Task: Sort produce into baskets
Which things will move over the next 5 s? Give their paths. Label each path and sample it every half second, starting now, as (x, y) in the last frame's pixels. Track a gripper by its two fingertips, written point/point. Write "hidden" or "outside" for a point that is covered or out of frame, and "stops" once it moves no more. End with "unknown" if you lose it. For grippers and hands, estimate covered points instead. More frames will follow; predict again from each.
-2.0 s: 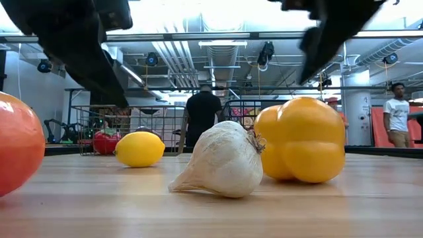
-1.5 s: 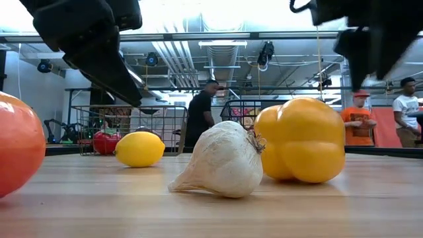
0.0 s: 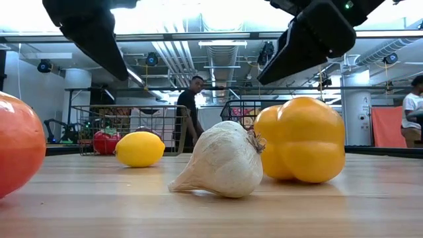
robot's left gripper: (124, 80)/(125, 78) (127, 78)/(130, 76) (136, 71)/(143, 70) (142, 65)/(151, 64) (136, 87)/(142, 84) (138, 107)/(141, 109) (135, 122)/(138, 130) (135, 123)/(136, 128) (140, 117)/(140, 121) (139, 117)/(139, 122) (139, 129)/(140, 138)
robot's right gripper: (261, 81)/(259, 79) (258, 80)/(257, 78) (254, 77)/(254, 75) (222, 35)/(231, 39) (240, 48)/(242, 55) (236, 48)/(237, 54) (225, 23)/(229, 32) (227, 29)/(231, 38) (228, 33)/(232, 42) (228, 34)/(232, 43) (229, 36)/(233, 45)

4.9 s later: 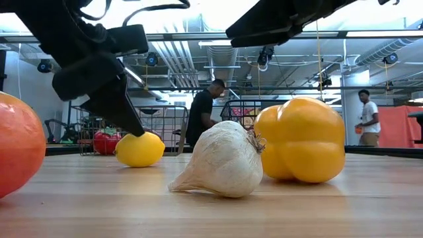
yellow lemon: (139, 149) (139, 149) (141, 149) (147, 126) (156, 89) (164, 43) (164, 7) (152, 6) (162, 4) (178, 1) (173, 0)
robot's left gripper: (138, 126)/(139, 135) (141, 141)/(143, 148) (143, 150)/(145, 156) (152, 160)/(153, 172) (157, 132)/(157, 135) (183, 38)/(183, 29) outside (167, 17)/outside (179, 27)/outside (199, 13)/outside (197, 12)/outside
robot's right gripper: (229, 36)/(233, 44) (229, 37)/(233, 45) (228, 38)/(233, 46) (230, 42)/(234, 50) (230, 43)/(234, 50) (228, 33)/(231, 44) (232, 14)/(225, 27) (224, 4)/outside outside (189, 7)/outside outside

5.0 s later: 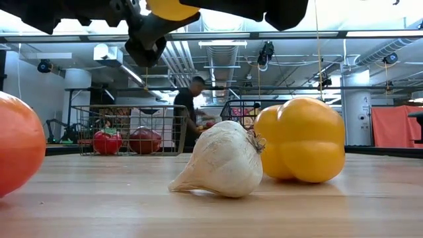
yellow lemon: (173, 0) (173, 3) (186, 29) (199, 55) (213, 63) (231, 52) (246, 62) (246, 62) (246, 62) (246, 62) (237, 59)
robot's left gripper: (197, 12)/outside (197, 18)/outside (194, 25)/outside (151, 54)/(144, 25) (131, 85)/(139, 69) (128, 88)/(136, 73) (108, 110)/(111, 100) (106, 125)/(109, 123) (111, 122)/(115, 121) (113, 121)/(118, 120) (108, 121)/(113, 123)
robot's right gripper: outside (182, 1)/outside (186, 14)/(179, 4) (199, 43)/(198, 33) (203, 70)/(209, 70) (230, 44)/(233, 48) (240, 56)/(244, 61) (241, 57)/(244, 61) (241, 57)/(244, 61) (241, 57)/(244, 61) (230, 50)/(235, 55)

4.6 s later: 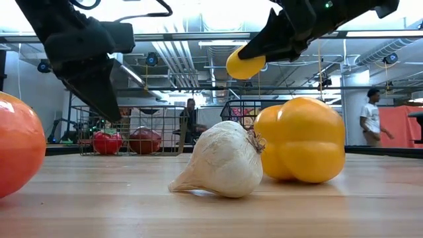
yellow lemon: (246, 62) (235, 59) (228, 42) (221, 24) (211, 9) (194, 9) (187, 14) (187, 23) (178, 49) (156, 87) (138, 116)
robot's left gripper: (112, 122)/(117, 121) (109, 120)/(114, 122) (127, 111)/(132, 111) (172, 72)/(169, 66) (176, 33)/(166, 4) (193, 24)/outside (191, 22)/(187, 4) (192, 25)/(190, 8) (178, 53)/(183, 44) (143, 97)/(151, 97) (134, 108)/(144, 110)
robot's right gripper: (241, 57)/(244, 61) (230, 53)/(235, 58) (227, 69)/(231, 73) (226, 39)/(224, 46) outside/(210, 9) (189, 0)/(190, 6) (186, 10)/(188, 15) (186, 17)/(191, 24) (211, 50)/(221, 49) (214, 50)/(224, 51) (216, 55)/(226, 56)

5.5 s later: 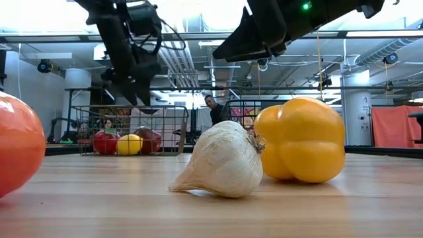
robot's left gripper: (137, 106)/(148, 106) (142, 76)/(146, 69) (161, 13)/outside (199, 56)/(198, 54) (213, 32)/(213, 32) (209, 32)/(209, 32) (206, 31)/(206, 30) (201, 34)/(203, 32) stops
robot's right gripper: (216, 56)/(227, 58) (257, 49)/(248, 62) (380, 50)/(346, 72) (385, 128)/(380, 129) (391, 102)/(391, 102) outside outside outside outside outside outside

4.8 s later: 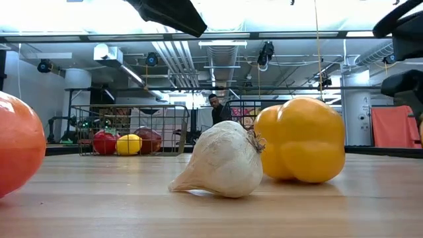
yellow lemon: (422, 134) (420, 151) (413, 150) (417, 152) (415, 153) (420, 151) (401, 155) (342, 152) (332, 153) (335, 128) (307, 64)
robot's left gripper: (201, 34)/(204, 31) (203, 35)/(206, 31) (194, 42)/(185, 29) outside (284, 9)/outside outside outside (238, 44)/(248, 7) (256, 76)/(273, 60) (260, 63)/(277, 47) outside
robot's right gripper: outside outside/(403, 106) outside/(405, 54) outside outside/(418, 49) outside/(375, 130) outside/(358, 149) outside/(346, 86) (386, 139)/(294, 117) (368, 204)/(298, 162) (350, 133)/(293, 121)

